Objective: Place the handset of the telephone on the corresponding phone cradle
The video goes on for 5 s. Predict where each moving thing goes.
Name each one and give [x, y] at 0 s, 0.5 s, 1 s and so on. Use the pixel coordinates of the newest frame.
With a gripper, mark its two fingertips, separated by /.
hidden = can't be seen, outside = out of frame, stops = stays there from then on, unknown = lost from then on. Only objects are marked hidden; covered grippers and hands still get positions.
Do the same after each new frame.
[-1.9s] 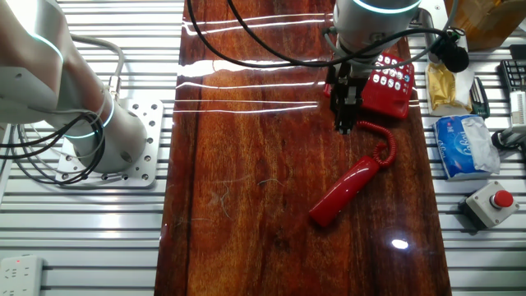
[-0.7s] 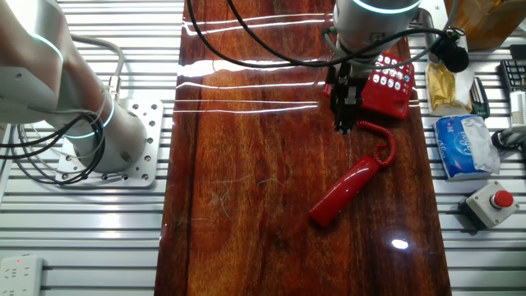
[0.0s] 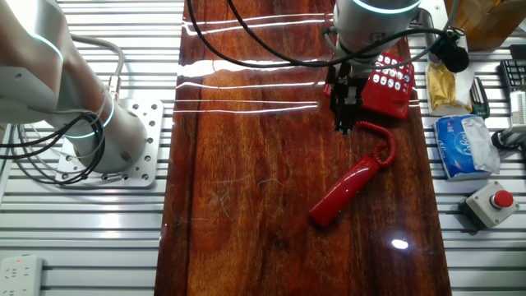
gripper: [334, 86]/[338, 128] [331, 89]/[339, 126] [332, 107]/[338, 119] [330, 127]/[332, 130] [337, 135]/[353, 149] [332, 139]/[372, 166] [340, 144]/[379, 174] [340, 147]/[372, 180] [343, 159]/[370, 186] stops

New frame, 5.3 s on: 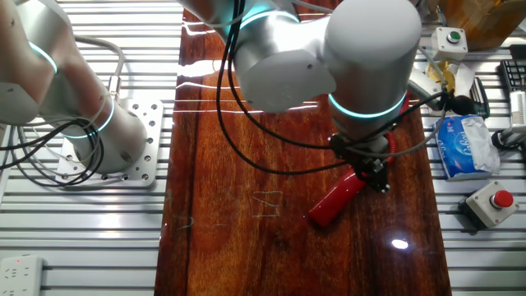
red telephone handset: [344, 192] [344, 192] [344, 192] [344, 192] [344, 192] [344, 192] [344, 192] [345, 192] [346, 191] [347, 187] [348, 178]
gripper: [343, 160]/[370, 186] [340, 156]/[374, 187] [340, 158]/[375, 188] [339, 162]/[374, 191] [339, 168]/[372, 197] [338, 170]/[371, 199] [339, 172]/[370, 200] [344, 178]/[363, 196] [347, 181]/[361, 194] [348, 177]/[361, 191] [351, 170]/[362, 185]

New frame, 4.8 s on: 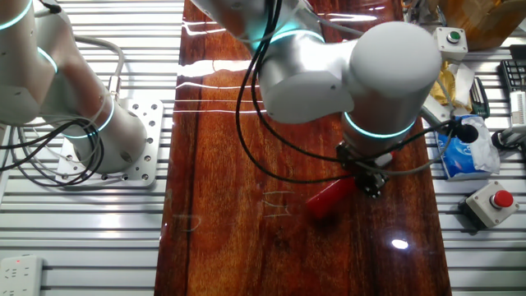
red telephone handset: [347, 183] [350, 169] [358, 153] [368, 138] [378, 122] [382, 111] [385, 102] [382, 96] [383, 95] [385, 88] [381, 87]
gripper: [350, 173]/[362, 188] [355, 160]/[362, 177] [366, 145]/[369, 163] [380, 130]/[381, 148] [388, 116]/[386, 133] [394, 107]/[391, 123] [394, 97]/[391, 113] [391, 97]/[388, 113] [392, 93]/[390, 108] [393, 88]/[391, 103] [388, 89]/[385, 104]

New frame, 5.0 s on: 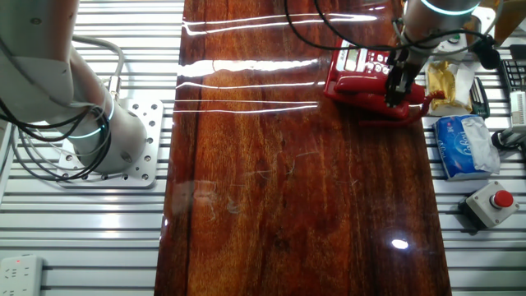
red telephone handset: [381, 87] [376, 90] [373, 92] [372, 94] [370, 97] [370, 97] [371, 96] [373, 95] stops
gripper: [389, 88]/[387, 103] [383, 90]/[381, 105] [380, 93]/[377, 108] [379, 92]/[377, 108] [381, 86]/[376, 114] [379, 93]/[376, 109] [379, 93]/[376, 109] [380, 92]/[378, 108] [382, 91]/[379, 107] stops

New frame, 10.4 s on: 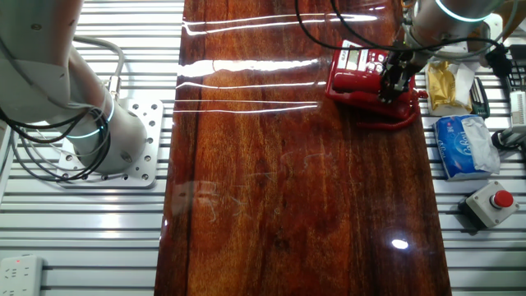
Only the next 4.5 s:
red telephone handset: [372, 85] [375, 86] [378, 90] [381, 90] [383, 91] [383, 90] [380, 88] [376, 86] stops
gripper: [380, 82]/[379, 99] [377, 82]/[382, 99] [373, 84]/[386, 98] [371, 86]/[388, 95] [370, 87]/[388, 95] [371, 86]/[387, 96] [373, 84]/[385, 98] [378, 83]/[381, 99] stops

